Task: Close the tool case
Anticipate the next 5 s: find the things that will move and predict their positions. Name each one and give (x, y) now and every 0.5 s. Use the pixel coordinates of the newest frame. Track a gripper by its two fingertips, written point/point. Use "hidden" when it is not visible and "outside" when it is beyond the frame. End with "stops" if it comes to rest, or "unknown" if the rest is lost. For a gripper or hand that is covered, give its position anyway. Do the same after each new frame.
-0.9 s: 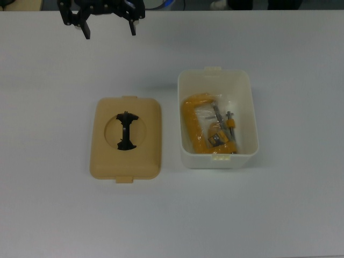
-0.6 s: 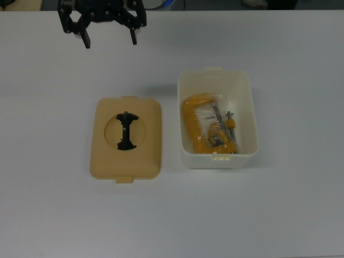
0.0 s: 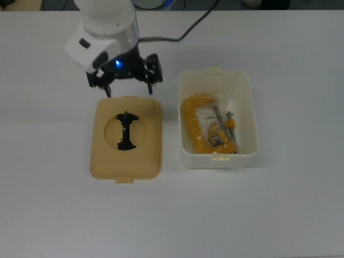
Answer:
yellow lid with black handle: (126, 139) (126, 139) (126, 139) (126, 139) (116, 135) (110, 122) (121, 108) (152, 105) (181, 103) (202, 101) (211, 104)
gripper: (111, 94)/(149, 91) (119, 115)/(154, 115) (116, 124)/(150, 124) (123, 132)/(143, 132) (117, 131)/(121, 131) (102, 109)/(106, 109) (109, 95)/(113, 95) (151, 93)/(155, 93) (181, 90)/(185, 90) (205, 88)/(210, 88) (214, 93)/(218, 93)

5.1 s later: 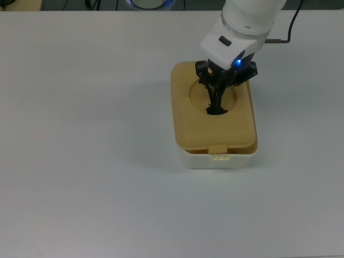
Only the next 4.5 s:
gripper: (216, 94)/(220, 94) (218, 96)/(222, 96) (210, 95)/(232, 97) (188, 71)/(227, 73) (128, 60)/(169, 67) (102, 53)/(143, 62) (88, 48)/(130, 58) (80, 42)/(122, 53) (81, 40)/(123, 49) (81, 40)/(123, 49)

